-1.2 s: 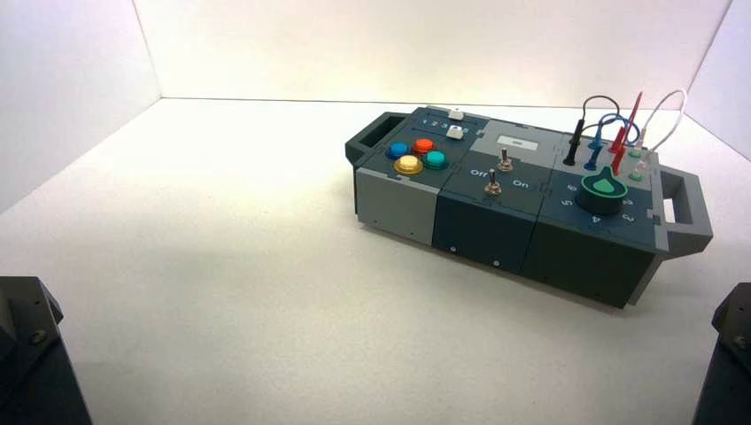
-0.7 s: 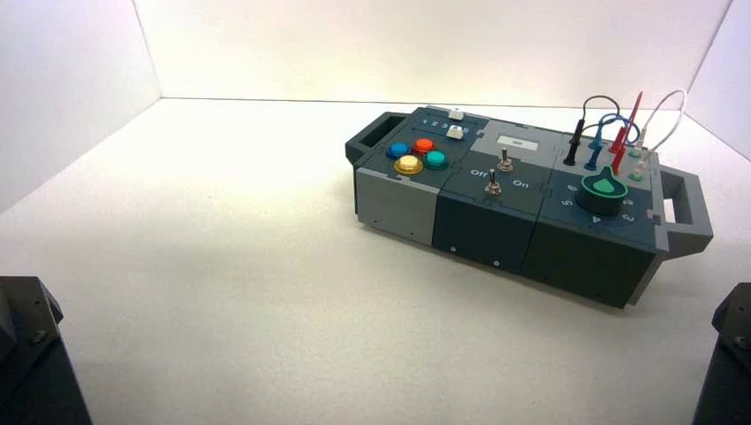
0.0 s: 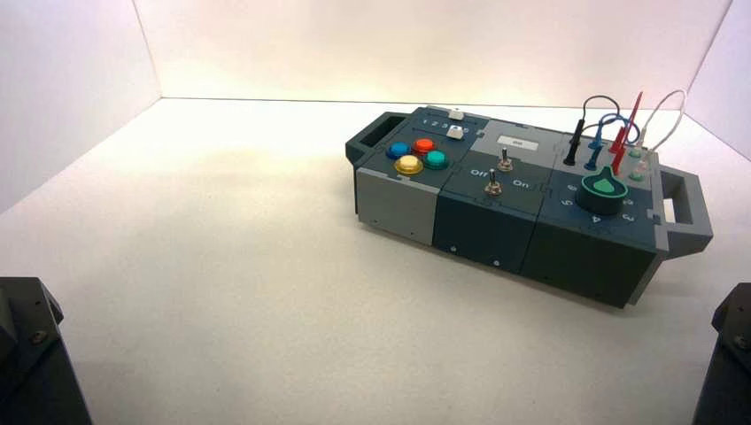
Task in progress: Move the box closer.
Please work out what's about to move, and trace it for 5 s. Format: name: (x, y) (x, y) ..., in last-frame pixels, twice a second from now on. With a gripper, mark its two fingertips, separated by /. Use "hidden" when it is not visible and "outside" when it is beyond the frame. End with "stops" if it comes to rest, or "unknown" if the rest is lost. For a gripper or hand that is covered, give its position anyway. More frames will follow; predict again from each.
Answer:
grey control box with buttons and wires: (530, 200) (530, 200) (530, 200) (530, 200) (530, 200) (530, 200) (530, 200) (530, 200) (528, 204) (521, 215) (514, 226)
robot's left gripper: outside outside (414, 25)/(414, 25) (451, 62)/(451, 62) (450, 84)/(450, 84) (459, 99)/(459, 99) (469, 110)/(469, 110) (459, 118)/(460, 118) (454, 120)/(454, 120) (436, 134)/(436, 134) (418, 144)/(418, 144)
robot's right gripper: outside (712, 11)/(712, 11) (683, 59)/(683, 59) (673, 88)/(674, 88) (665, 102)/(665, 102) (658, 120)/(659, 120) (651, 131)/(651, 131) (646, 134)/(647, 134) (633, 137)/(634, 137) (617, 139)/(618, 139) (601, 141)/(601, 141)

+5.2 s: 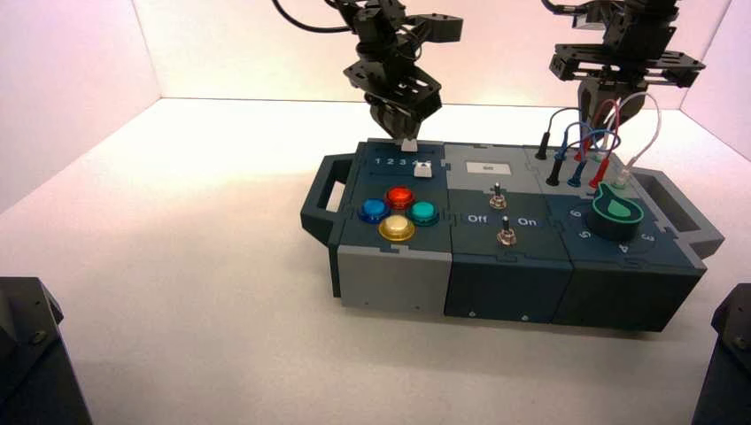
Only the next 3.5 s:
robot's left gripper: (409, 149)/(409, 150) (398, 156)/(398, 156) (409, 112)/(409, 112) (416, 2)/(416, 3) outside outside outside outside
robot's right gripper: (594, 142)/(595, 142) (588, 143)/(588, 144) (578, 102)/(578, 102) outside outside outside outside outside

